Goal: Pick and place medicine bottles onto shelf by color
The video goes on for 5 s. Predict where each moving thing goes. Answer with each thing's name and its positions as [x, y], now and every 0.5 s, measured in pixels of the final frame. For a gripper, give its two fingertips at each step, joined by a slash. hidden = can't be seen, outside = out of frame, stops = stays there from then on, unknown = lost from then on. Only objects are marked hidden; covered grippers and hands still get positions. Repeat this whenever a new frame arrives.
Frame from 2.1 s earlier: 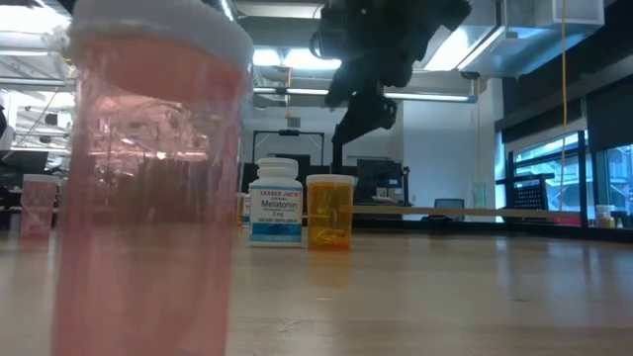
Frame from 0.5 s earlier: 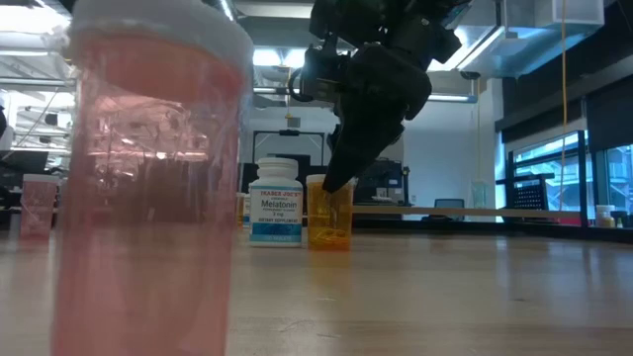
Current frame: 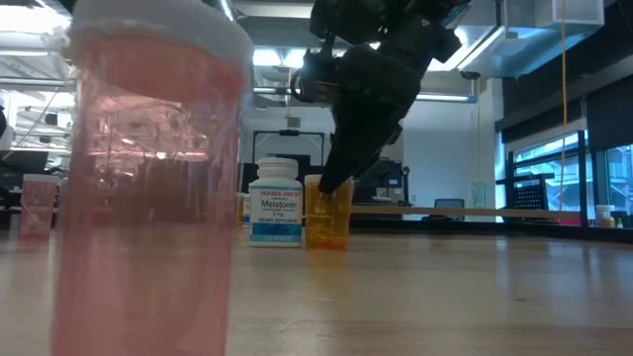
orange pill bottle: [327, 213] [336, 207] [358, 162] [386, 135] [407, 138] [416, 148] [428, 163] [437, 174] [446, 183] stops
robot's left gripper: [134, 71]/[103, 48] [134, 71]/[103, 48] [135, 71]/[104, 47] [150, 70]/[125, 51] [162, 66]/[142, 49] [166, 64]/[147, 46] [179, 59]/[164, 42] [207, 45]/[205, 31] [218, 36]/[219, 21] [218, 36]/[219, 20] [228, 24]/[234, 10]
robot's right gripper: [323, 194]/[323, 202] [328, 188]/[333, 197] [345, 137]/[352, 150] [376, 113]/[387, 124] [396, 130]/[412, 137] [402, 136]/[419, 142] [417, 156]/[435, 159] [427, 170]/[446, 171] [433, 176]/[453, 177] stops

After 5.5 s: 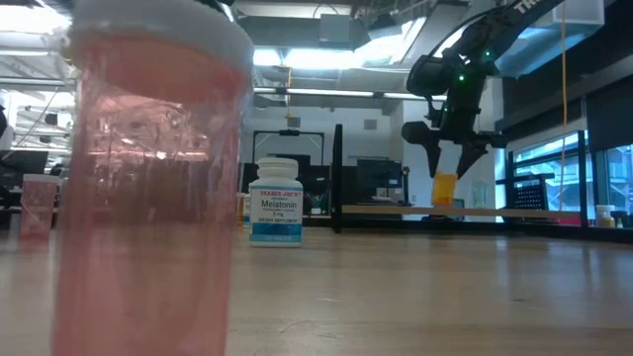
robot's left gripper: [228, 24]/[234, 10] [228, 25]/[233, 11] [227, 25]/[233, 11] [227, 25]/[233, 11] [227, 25]/[233, 11] [227, 25]/[233, 11] [227, 25]/[233, 11] [225, 28]/[230, 15] [225, 28]/[230, 15] [224, 25]/[227, 7] [222, 11]/outside
robot's right gripper: [433, 177]/[457, 178] [432, 176]/[457, 178] [430, 168]/[454, 169] [413, 144]/[429, 148] [428, 158]/[432, 158] [434, 167]/[435, 167] [440, 174]/[440, 174] [443, 172]/[444, 172] [438, 164]/[438, 164] [388, 90]/[388, 90] [385, 42]/[384, 44]

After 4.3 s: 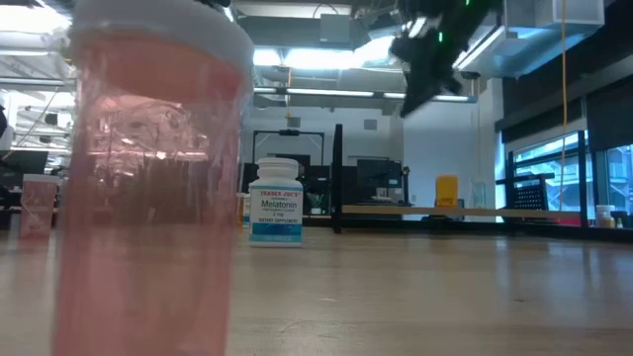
robot's left gripper: [225, 28]/[229, 11] [222, 13]/outside [220, 11]/outside [191, 29]/[177, 2] [105, 79]/[91, 54] [51, 130]/[40, 120] [47, 167]/[30, 166] [52, 179]/[34, 182] [51, 180]/[35, 181] [51, 186]/[35, 191] [49, 203]/[34, 214]
robot's right gripper: [400, 116]/[400, 116] [385, 58]/[385, 58] outside/[378, 9] outside/[371, 16] outside/[371, 17] outside/[371, 18] outside/[371, 18] outside/[371, 18] outside/[370, 23] stops

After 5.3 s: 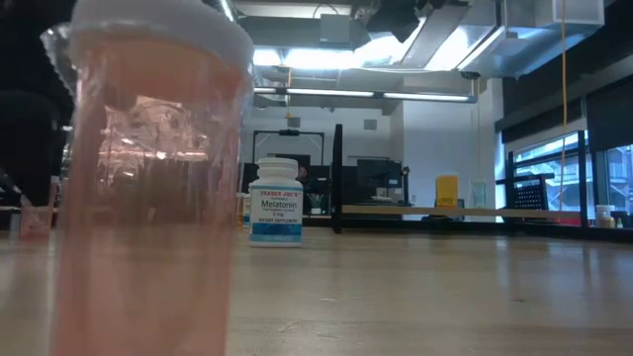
pink pill bottle: [39, 207] [39, 207] [47, 191] hidden hidden [268, 28] [268, 28] [267, 28] [274, 51] [293, 121] [305, 179]
robot's left gripper: [53, 205]/[44, 214] [38, 210]/[33, 214] [30, 206]/[25, 208] [131, 120]/[130, 115] [233, 58]/[235, 53] [268, 37]/[270, 31] [267, 38]/[268, 33] [266, 39]/[267, 33] [271, 54]/[273, 48] [291, 136]/[292, 134] [297, 191]/[298, 191]
robot's right gripper: [382, 6]/[368, 30] [381, 8]/[368, 31] [384, 8]/[370, 31] outside/[396, 18] outside/[393, 15] outside outside/[297, 12] [281, 25]/[285, 39] outside/[328, 6] outside outside/[423, 0]

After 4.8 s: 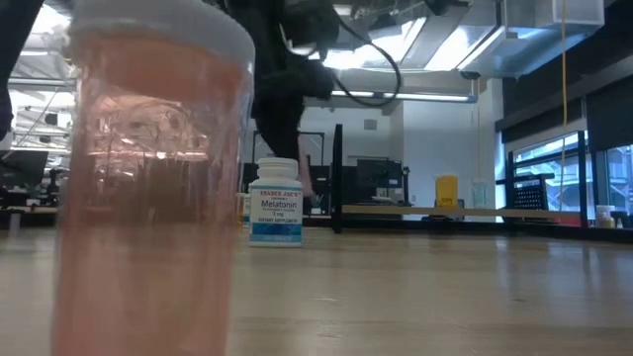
pink pill bottle: [300, 170] [315, 198] [315, 208] [308, 209] [300, 210] [295, 210] stops
robot's left gripper: [295, 178]/[296, 178] [310, 202]/[312, 202] [310, 211]/[312, 212] [309, 212]/[311, 212] [296, 215]/[298, 215] [292, 215]/[295, 216] [292, 215]/[296, 216] [292, 199]/[296, 200] [283, 149]/[288, 149] [253, 90]/[259, 83] [204, 56]/[205, 44]
robot's right gripper: outside outside/[448, 30] [471, 14]/[459, 41] [471, 13]/[459, 41] [471, 13]/[459, 41] [471, 13]/[459, 41] [471, 13]/[459, 41] [471, 14]/[459, 41] [465, 10]/[454, 38] [463, 8]/[451, 36] [458, 4]/[447, 33]

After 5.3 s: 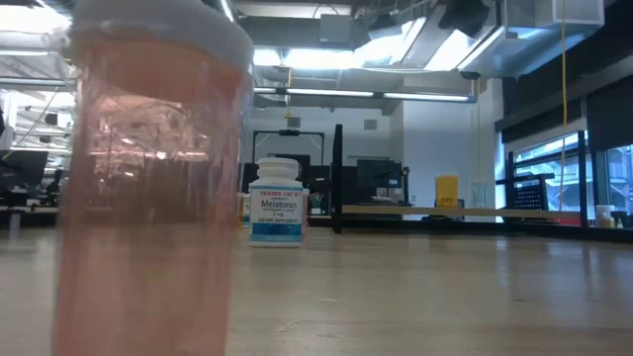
pink pill bottle: [294, 210] [294, 210] [294, 210] [294, 210] [294, 210] [294, 210] [294, 210] [294, 210] [294, 210] [294, 187] [295, 165]
robot's left gripper: [187, 39]/[187, 24] [178, 35]/[180, 20] [177, 35]/[180, 20] stops
robot's right gripper: outside/[440, 27] outside [340, 78]/[339, 96] [302, 152]/[302, 161] [298, 188]/[298, 189] [295, 186]/[296, 187] [292, 199]/[293, 199] [292, 201]/[293, 201] [291, 200]/[293, 201] [288, 185]/[293, 189] [290, 113]/[294, 121]

